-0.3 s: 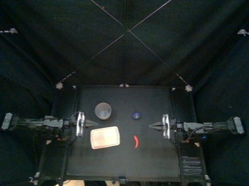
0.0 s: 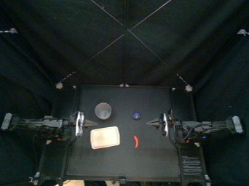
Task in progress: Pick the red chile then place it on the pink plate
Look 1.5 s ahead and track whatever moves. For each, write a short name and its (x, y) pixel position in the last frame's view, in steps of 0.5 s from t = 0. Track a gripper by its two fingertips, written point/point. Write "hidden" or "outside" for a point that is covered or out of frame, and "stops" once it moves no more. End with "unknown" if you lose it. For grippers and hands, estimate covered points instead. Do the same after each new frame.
right gripper: (146, 124)/(146, 123) (145, 134)/(143, 133) (140, 140)/(136, 138) (138, 143)/(133, 139)

